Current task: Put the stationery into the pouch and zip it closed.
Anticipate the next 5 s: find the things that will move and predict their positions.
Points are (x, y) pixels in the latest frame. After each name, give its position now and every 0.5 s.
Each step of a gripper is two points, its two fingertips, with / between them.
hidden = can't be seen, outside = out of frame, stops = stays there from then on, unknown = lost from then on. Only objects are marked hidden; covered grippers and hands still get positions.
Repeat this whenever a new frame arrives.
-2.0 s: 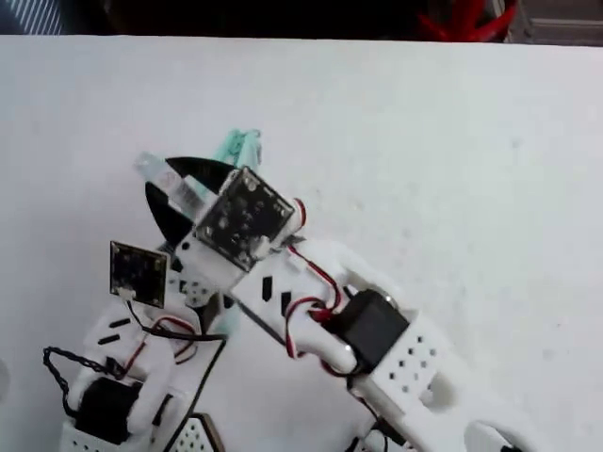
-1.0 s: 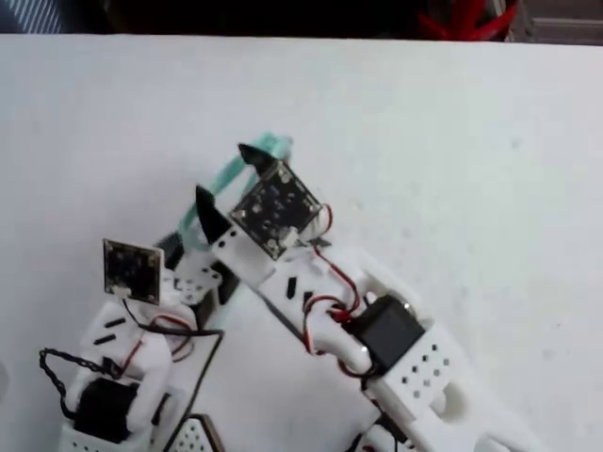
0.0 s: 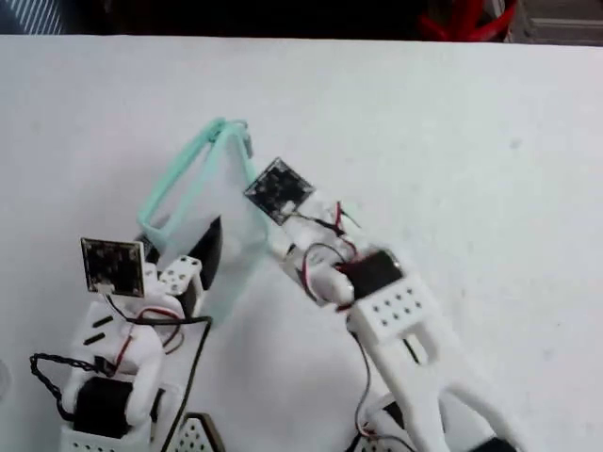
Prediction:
translucent pouch with mint trim: (207, 217) (207, 217) (207, 217) (214, 219) (230, 224) (242, 228) (239, 227) (237, 224) (233, 218) stops
pale pink pen: (312, 271) (312, 271) (320, 250) (312, 217) (251, 182) (207, 161) (226, 193) hidden hidden hidden hidden
left gripper: (166, 216)/(220, 216) (166, 216)/(220, 216) (166, 216)/(222, 216) (176, 219)/(235, 224) (198, 228)/(255, 241) (215, 233)/(269, 253) (210, 228)/(264, 246) (211, 227)/(261, 243) (208, 229)/(244, 234) (210, 229)/(244, 235) (219, 232)/(242, 235)
right gripper: (275, 222)/(312, 195) (277, 235)/(301, 218) (293, 222)/(306, 212) (290, 197)/(304, 185) (226, 167)/(243, 152) (180, 154)/(199, 134) (214, 184)/(240, 157) (276, 143)/(332, 105) (309, 151)/(357, 132) (269, 175)/(306, 151) (262, 169)/(297, 139)

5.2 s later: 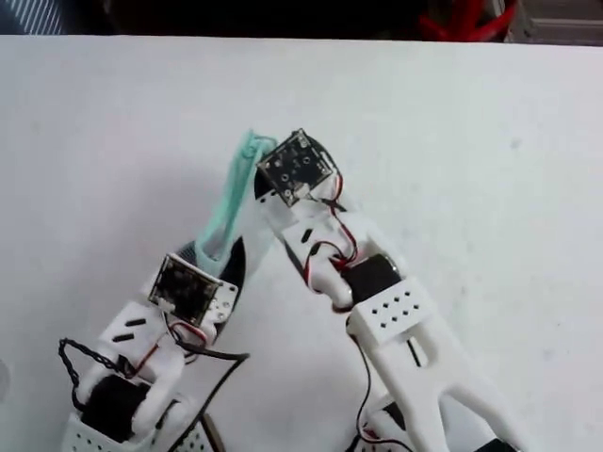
translucent pouch with mint trim: (236, 218) (236, 214) (240, 215) (242, 219) (240, 219) (239, 219) (242, 221) (246, 223) (248, 224) stops
right gripper: (259, 167)/(294, 135) (258, 149)/(283, 123) (268, 140)/(281, 124) (265, 151)/(280, 131) (243, 155)/(265, 135) (221, 160)/(250, 139) (228, 166)/(251, 150) (242, 172)/(257, 162) (245, 183)/(258, 173) (244, 196)/(258, 184) (254, 194)/(263, 187)

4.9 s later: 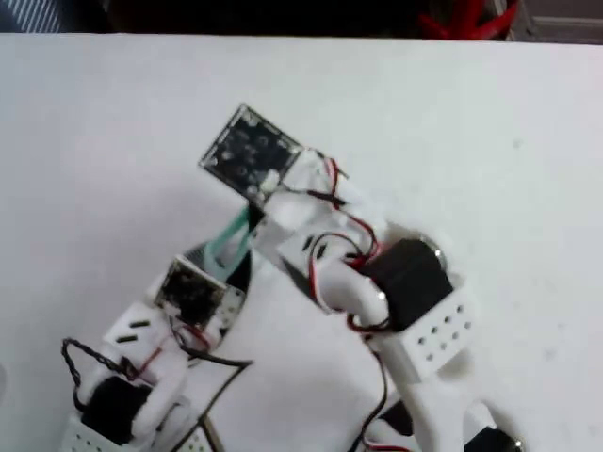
right gripper: (251, 199)/(260, 191) (267, 174)/(275, 169) (249, 215)/(257, 207) (217, 273)/(223, 263) (226, 269)/(234, 258) (223, 262)/(230, 252) (218, 263)/(224, 253) (196, 296)/(201, 285) (243, 251)/(249, 242) (251, 240)/(257, 231) (226, 272)/(233, 262)

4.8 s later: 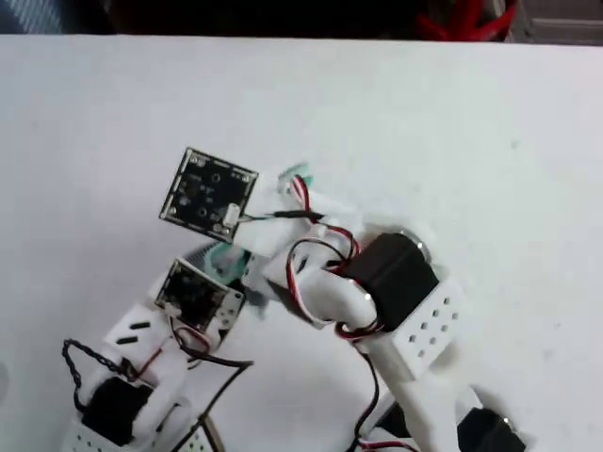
translucent pouch with mint trim: (258, 233) (256, 232) (255, 230) (251, 220) (243, 197) (236, 174) (245, 168) (282, 189) (310, 209) (307, 224) (305, 221)
left gripper: (231, 239)/(248, 244) (229, 241)/(246, 246) (230, 238)/(247, 242) (227, 223)/(243, 228) (218, 191)/(235, 197) (210, 159)/(226, 166) (238, 150)/(253, 158) (321, 176)/(333, 183) (387, 198)/(397, 202) (373, 208)/(391, 184) (346, 198)/(369, 161)
right gripper: (236, 263)/(242, 253) (212, 285)/(219, 276) (216, 275)/(223, 266) (239, 263)/(246, 254) (291, 246)/(299, 241) (342, 229)/(353, 228) (385, 217)/(395, 218) (413, 212)/(422, 214) (437, 207)/(444, 211) (440, 208)/(447, 212) (442, 214)/(450, 217)

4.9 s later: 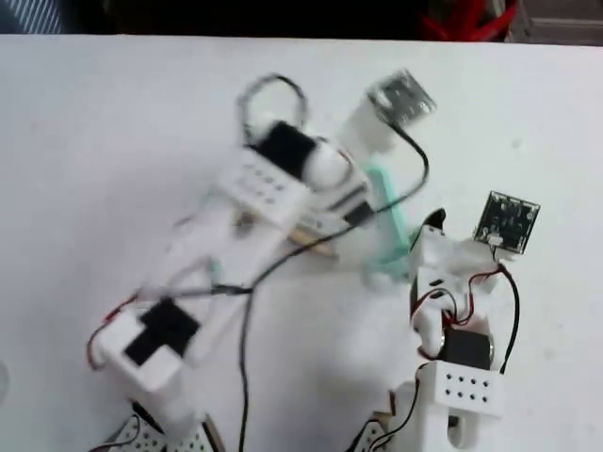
left gripper: (363, 193)/(387, 153) (279, 219)/(298, 193) (196, 245)/(208, 232) (112, 270)/(119, 271) (128, 263)/(135, 264) (143, 256)/(151, 257) (154, 275)/(163, 278) (150, 290)/(160, 291) stops
right gripper: (442, 208)/(449, 212) (442, 237)/(453, 238) (443, 266)/(456, 264) (443, 296)/(459, 290) (406, 282)/(419, 277) (368, 268)/(378, 264) (362, 283)/(372, 279) (363, 308)/(374, 303) (364, 312)/(375, 308) stops

